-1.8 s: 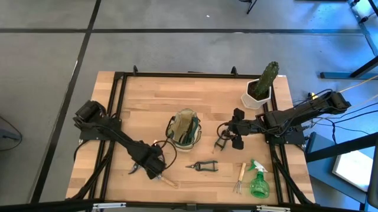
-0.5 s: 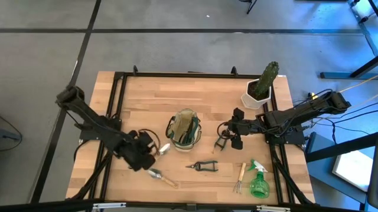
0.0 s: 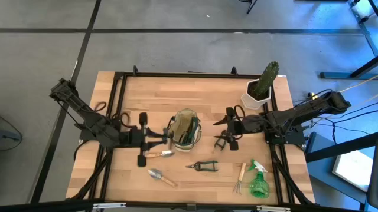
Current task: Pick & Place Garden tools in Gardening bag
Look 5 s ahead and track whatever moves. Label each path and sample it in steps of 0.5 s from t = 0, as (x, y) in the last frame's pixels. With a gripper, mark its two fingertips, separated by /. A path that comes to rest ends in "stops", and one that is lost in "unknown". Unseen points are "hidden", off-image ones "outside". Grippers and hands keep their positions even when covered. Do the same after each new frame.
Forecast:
green-handled pruning shears: (158, 137) (165, 144) (168, 133) (177, 131) (181, 131) (183, 134) (179, 137) (177, 132) (176, 129) (180, 126) (184, 123)
robot's left gripper: (168, 139)/(168, 141) (166, 149)/(164, 151) (166, 132)/(164, 134) (174, 132)/(172, 133) (178, 133)/(176, 134) (181, 136)/(179, 137) (176, 142)/(174, 143) (173, 131)/(172, 133) (168, 133)/(167, 133) (173, 128)/(172, 129) (181, 126)/(179, 126)
robot's right gripper: (213, 136)/(213, 125) (223, 143)/(215, 130) (206, 138)/(199, 126) (200, 141)/(191, 131) (194, 136)/(186, 126) (199, 143)/(189, 135) (191, 139)/(183, 129) (188, 140)/(180, 130) (185, 129)/(179, 118) stops

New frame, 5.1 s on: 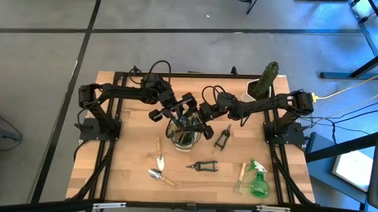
green-handled pruning shears: (184, 123) (184, 122) (184, 120) (185, 115) (185, 114) (185, 108) (189, 106) (188, 115) (188, 122) (188, 127) (188, 130)
robot's left gripper: (181, 126)/(179, 127) (181, 124)/(179, 125) (184, 119)/(178, 122) (184, 105)/(179, 109) (177, 103)/(173, 107) (168, 93)/(166, 97) (163, 88)/(162, 92) (155, 86)/(154, 92) (156, 87)/(155, 93) (155, 89)/(154, 94) (155, 93)/(153, 98)
robot's right gripper: (183, 130)/(178, 119) (181, 128)/(180, 125) (182, 126)/(181, 124) (182, 122)/(181, 120) (181, 121)/(181, 119) (182, 112)/(182, 111) (185, 107)/(186, 107) (183, 121)/(184, 121) (183, 125)/(185, 125) (182, 129)/(184, 129) (182, 132)/(183, 132)

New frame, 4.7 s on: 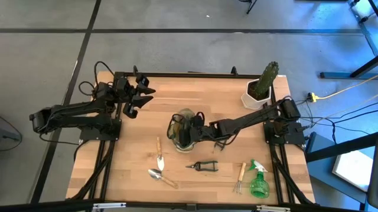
robot's left gripper: (155, 91)/(153, 97) (155, 94)/(153, 100) (154, 95)/(152, 101) (154, 95)/(151, 101) (152, 96)/(150, 102) (152, 96)/(149, 102) (152, 96)/(149, 102) (152, 97)/(149, 102) (152, 98)/(149, 104) (151, 101)/(147, 107) (149, 104)/(146, 110)
robot's right gripper: (181, 134)/(183, 134) (183, 128)/(185, 128) (188, 129)/(189, 128) (184, 132)/(185, 131) (184, 133)/(185, 133) (184, 132)/(185, 131) (184, 135)/(186, 135) (180, 137)/(187, 133) (177, 131)/(184, 126) (178, 125)/(185, 118) (188, 119)/(195, 111)

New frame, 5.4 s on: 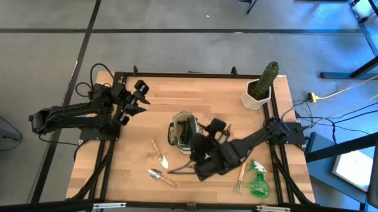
robot's left gripper: (150, 104)/(146, 110) (149, 103)/(146, 109) (149, 103)/(146, 109) (149, 103)/(146, 109) (149, 103)/(146, 109) (150, 103)/(146, 109) (150, 104)/(147, 109) (153, 104)/(150, 109) (153, 100)/(150, 106) (173, 94)/(171, 100) (171, 101)/(167, 106)
robot's right gripper: (194, 133)/(200, 124) (196, 143)/(201, 133) (197, 156)/(198, 146) (191, 158)/(192, 148) (188, 164)/(188, 154) (187, 163)/(188, 153) (186, 165)/(187, 155) (189, 162)/(190, 151) (207, 166)/(203, 157) (213, 153)/(209, 146) (216, 154)/(212, 148)

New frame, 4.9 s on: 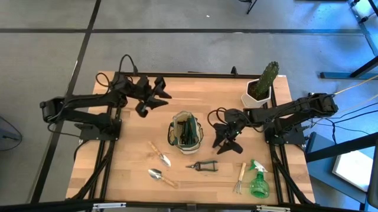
dark green garden snips: (203, 166) (203, 166) (203, 166) (203, 166) (203, 166) (203, 166) (202, 165) (202, 164) (201, 163) (203, 156) (205, 146)
robot's left gripper: (171, 98)/(168, 103) (171, 110)/(167, 115) (170, 114)/(167, 120) (172, 117)/(167, 122) (168, 123)/(164, 127) (166, 131)/(161, 136) (162, 144)/(157, 149) (161, 145)/(156, 151) (162, 144)/(157, 150) (162, 144)/(157, 150) (165, 137)/(161, 143)
robot's right gripper: (217, 154)/(212, 148) (215, 154)/(211, 148) (214, 155)/(211, 148) (213, 161)/(212, 153) (212, 158)/(210, 150) (212, 163)/(210, 155) (210, 165)/(208, 157) (208, 165)/(207, 156) (208, 163)/(208, 160) (211, 162)/(211, 161) (213, 147)/(214, 146)

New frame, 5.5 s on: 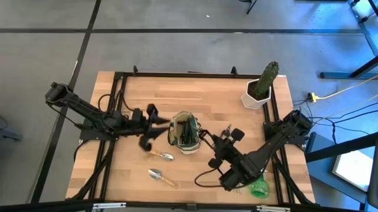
dark green garden snips: (207, 137) (200, 116) (189, 113) (188, 115) (187, 117) (187, 116) (187, 114) (187, 113) (186, 113) (185, 114) (187, 118)
robot's left gripper: (171, 121)/(171, 127) (173, 112)/(175, 116) (181, 111)/(182, 116) (182, 109)/(184, 113) (182, 107)/(184, 112) (183, 105)/(185, 110) (184, 107)/(185, 111) (185, 110)/(186, 114) (186, 108)/(187, 113) (186, 111)/(187, 112) (184, 114)/(184, 115)
robot's right gripper: (213, 135)/(213, 135) (206, 116)/(207, 115) (198, 111)/(198, 110) (195, 110)/(196, 109) (194, 111)/(195, 110) (192, 115)/(193, 114) (193, 113)/(194, 112) (193, 112)/(194, 112) (192, 113)/(193, 112) (191, 113)/(192, 113) (185, 123)/(189, 117)

